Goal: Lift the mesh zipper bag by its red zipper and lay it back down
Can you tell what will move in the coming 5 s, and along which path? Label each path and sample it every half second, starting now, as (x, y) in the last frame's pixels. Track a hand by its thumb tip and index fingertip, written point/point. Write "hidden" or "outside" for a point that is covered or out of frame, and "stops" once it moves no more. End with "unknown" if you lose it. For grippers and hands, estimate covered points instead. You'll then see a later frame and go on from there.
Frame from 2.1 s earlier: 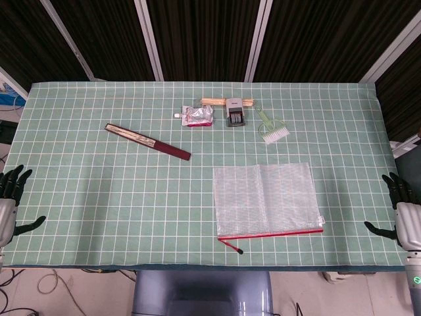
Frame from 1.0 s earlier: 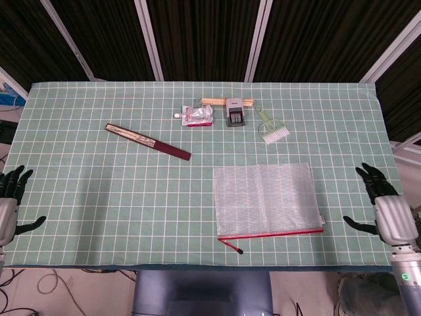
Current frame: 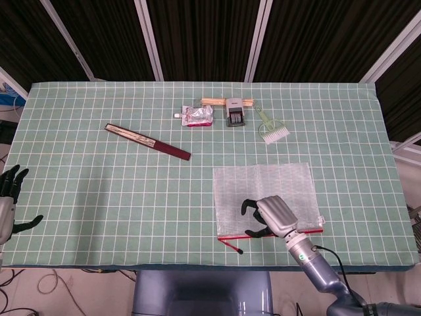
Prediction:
mesh bag with red zipper: (266, 200) (266, 200) (266, 200) (266, 200) (266, 200) (266, 200) (267, 200) (267, 200) (266, 196) (263, 190) (259, 190)
left robot hand: (43, 217)/(28, 169) (43, 217)/(30, 169) (44, 217)/(30, 169) (44, 217)/(31, 169) (45, 217)/(31, 169) (45, 217)/(31, 169) (45, 217)/(31, 169) (44, 217)/(30, 169) (54, 209)/(45, 161) (96, 186)/(101, 143) (149, 177)/(162, 147)
right robot hand: (246, 232)/(243, 213) (237, 244)/(235, 232) (235, 250)/(234, 241) (232, 251)/(232, 243) (230, 251)/(230, 243) (232, 248)/(233, 242) (233, 246)/(233, 242) (235, 241)/(234, 237) (230, 224)/(230, 220) (222, 202)/(221, 197) (217, 195)/(216, 190)

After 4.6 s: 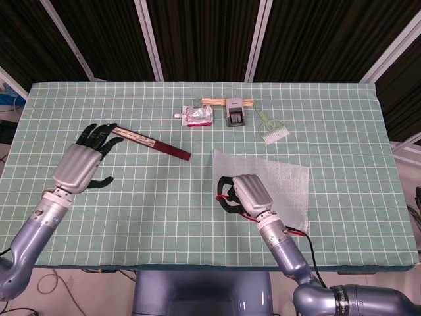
mesh bag with red zipper: (262, 190) (257, 190) (255, 191) (254, 193) (254, 194) (254, 194) (254, 194) (254, 191) (253, 187) (249, 179) (241, 169)
left robot hand: (112, 178)/(122, 139) (162, 177)/(177, 149) (187, 186)/(199, 166) (202, 192)/(212, 178) (208, 193)/(214, 184) (211, 192)/(214, 187) (212, 191)/(214, 187) (214, 183)/(216, 180) (218, 173)/(219, 169) (221, 164)/(223, 160) (210, 150)/(212, 146)
right robot hand: (220, 198)/(219, 194) (217, 193)/(215, 189) (216, 190)/(216, 185) (217, 188)/(217, 184) (219, 188)/(218, 184) (220, 188)/(219, 184) (221, 188)/(219, 184) (227, 187)/(227, 182) (236, 186)/(236, 181) (243, 189)/(243, 184) (261, 183)/(261, 179)

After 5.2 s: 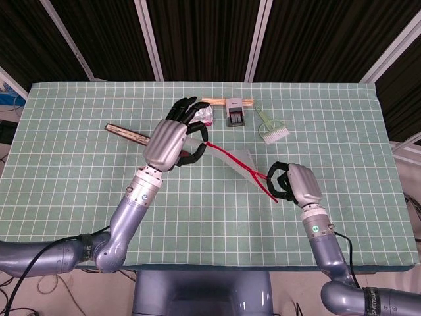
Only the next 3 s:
mesh bag with red zipper: (237, 166) (229, 153) (222, 150) (221, 160) (220, 193) (220, 213) (220, 213)
left robot hand: (205, 145)/(206, 140) (178, 139)/(178, 134) (159, 138)/(160, 132) (158, 148)/(156, 138) (151, 161)/(150, 138) (115, 181)/(114, 142) (85, 196)/(81, 147)
right robot hand: (268, 180)/(269, 176) (293, 170)/(293, 165) (305, 163)/(305, 158) (306, 164)/(307, 159) (304, 172)/(314, 147) (312, 190)/(325, 147) (322, 203)/(332, 154)

